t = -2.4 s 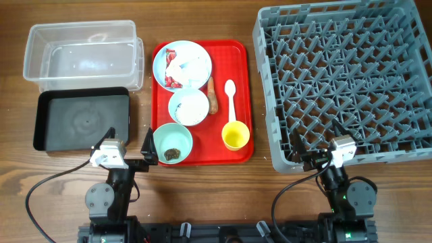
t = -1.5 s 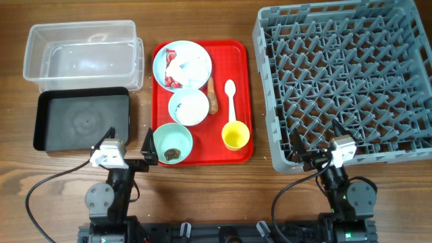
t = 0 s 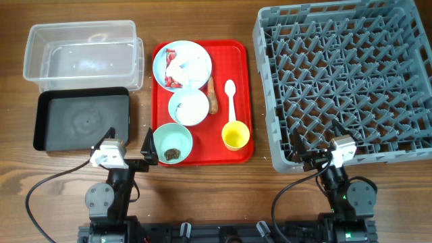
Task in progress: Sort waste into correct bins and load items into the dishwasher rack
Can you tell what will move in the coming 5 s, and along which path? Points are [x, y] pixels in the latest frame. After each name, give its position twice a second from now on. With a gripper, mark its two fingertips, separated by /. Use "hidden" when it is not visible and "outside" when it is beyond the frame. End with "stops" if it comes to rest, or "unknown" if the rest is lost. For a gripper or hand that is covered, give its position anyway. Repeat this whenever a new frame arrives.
red wrapper: [171, 69] [171, 69] [171, 69] [171, 69] [171, 69] [171, 69] [171, 69] [173, 70] [180, 74] hidden [103, 49]
crumpled white napkin: [187, 69] [187, 69] [187, 69] [187, 69] [187, 69] [187, 69] [187, 69] [188, 69] [191, 71] [175, 64] [106, 42]
robot's left gripper: [114, 128]/[149, 129] [114, 128]/[149, 129] [114, 128]/[149, 129] [113, 126]/[148, 127] [88, 106]/[130, 108] [118, 20]/[154, 14] [168, 59]/[196, 57] [168, 68]/[195, 67] [189, 67]/[199, 68] [172, 57]/[172, 57] [90, 37]/[91, 37]
robot's right gripper: [295, 129]/[331, 120] [295, 129]/[332, 120] [295, 129]/[332, 120] [300, 124]/[339, 115] [319, 118]/[369, 106] [308, 83]/[351, 70] [290, 93]/[325, 83] [287, 94]/[319, 86] stops

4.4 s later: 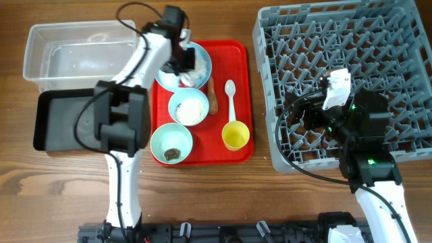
red wrapper: hidden [105, 47] [98, 56] [91, 65] [88, 68] stops
crumpled white napkin: [192, 70] [106, 41] [106, 48] [107, 56] stops
light blue bowl: [188, 107] [188, 107] [188, 107] [188, 107] [188, 107] [188, 106] [200, 101] [138, 97] [89, 97] [72, 99] [75, 91]
white rice: [190, 111] [190, 111] [190, 111] [190, 111] [190, 111] [189, 111] [200, 103] [135, 101] [83, 104] [73, 128] [76, 126]
robot's left gripper: [186, 68]/[186, 68] [99, 30]/[99, 30] [80, 53]/[107, 36] [148, 59]/[173, 53] [200, 99]/[219, 100] [207, 106]/[207, 106] [214, 97]/[214, 97] [145, 87]/[145, 87] [86, 86]/[86, 86] [63, 93]/[63, 93] [57, 85]/[57, 85]

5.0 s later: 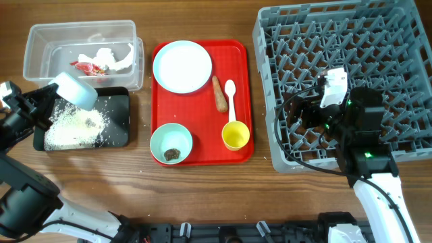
light blue bowl: [75, 91] [90, 86] [137, 72] [175, 106] hidden hidden hidden [169, 107] stops
mint green bowl: [171, 143] [171, 143] [171, 143] [171, 143] [170, 143] [158, 134] [140, 119] [121, 103] [98, 97] [116, 96] [162, 124]
brown food scrap: [172, 155] [172, 155] [172, 155] [172, 155] [171, 155] [159, 144] [139, 125] [119, 107] [87, 123] [72, 138] [72, 138]
robot's left gripper: [57, 85]/[57, 85] [68, 80]/[68, 80] [125, 64]/[125, 64] [192, 104]/[192, 104] [177, 112]/[198, 115] [184, 147]/[205, 147] [198, 138]/[198, 138] [147, 92]/[147, 92] [91, 89]/[91, 89] [93, 82]/[93, 82] [195, 129]/[195, 129]

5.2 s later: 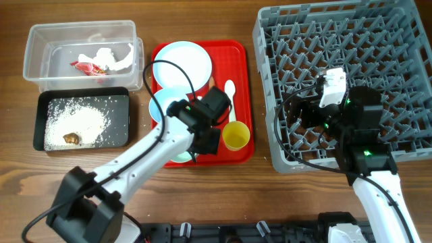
carrot: [214, 96] [214, 96] [214, 96] [214, 96] [213, 96] hidden [70, 101] [84, 117] stops
robot's left gripper: [202, 145]/[202, 145] [193, 145]/[208, 149] [197, 72]/[216, 71] [207, 97]/[223, 96] [215, 104]/[217, 104] [176, 74]/[180, 73] [76, 108]/[77, 105] [89, 123]/[93, 109] [119, 86]/[137, 73] [207, 115]/[230, 120] [214, 123]/[232, 131]

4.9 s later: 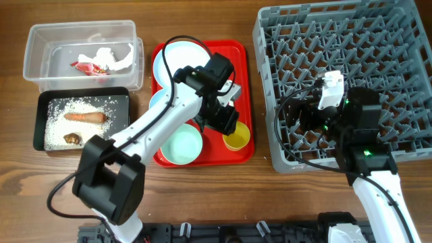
yellow cup: [236, 136] [236, 132] [229, 97] [227, 81] [227, 72] [229, 74] [235, 79] [240, 82] [243, 82] stops
robot's left gripper: [214, 123]/[233, 131] [224, 124]/[227, 125] [218, 100]/[218, 100] [213, 73]/[213, 73] [218, 76]/[218, 76] [222, 78]/[222, 78] [224, 81]/[224, 81] [227, 83]/[227, 83] [232, 85]/[232, 85] stops
robot's right gripper: [282, 99]/[313, 93] [282, 99]/[313, 93] [277, 86]/[304, 78] [259, 86]/[267, 71] [255, 72]/[264, 65] [249, 77]/[256, 63] [254, 84]/[259, 67] [253, 91]/[257, 74] [241, 99]/[242, 80] [244, 95]/[245, 81] [250, 90]/[251, 77]

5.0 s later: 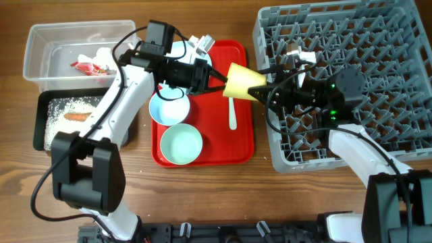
yellow cup: [244, 82] [220, 98] [204, 107] [201, 107] [201, 107] [201, 107] [201, 107] [204, 113] [212, 123] [216, 127] [222, 124]
robot's left gripper: [232, 85]/[232, 85] [231, 86]/[232, 85] [226, 91]/[230, 90] [172, 42]/[185, 41] [165, 37]/[177, 36] [181, 67]/[195, 72] [200, 79]/[217, 91] [202, 95]/[212, 103] [212, 109]/[218, 114] [222, 122]/[222, 122] [228, 116]/[228, 116]
robot's right gripper: [250, 90]/[251, 77] [271, 79]/[273, 71] [280, 80]/[282, 69] [283, 63]/[285, 52] [254, 47]/[286, 44] [270, 52]/[308, 48] [271, 54]/[308, 50] [271, 55]/[308, 51] [271, 55]/[308, 51] [271, 55]/[308, 51] [266, 51]/[302, 46]

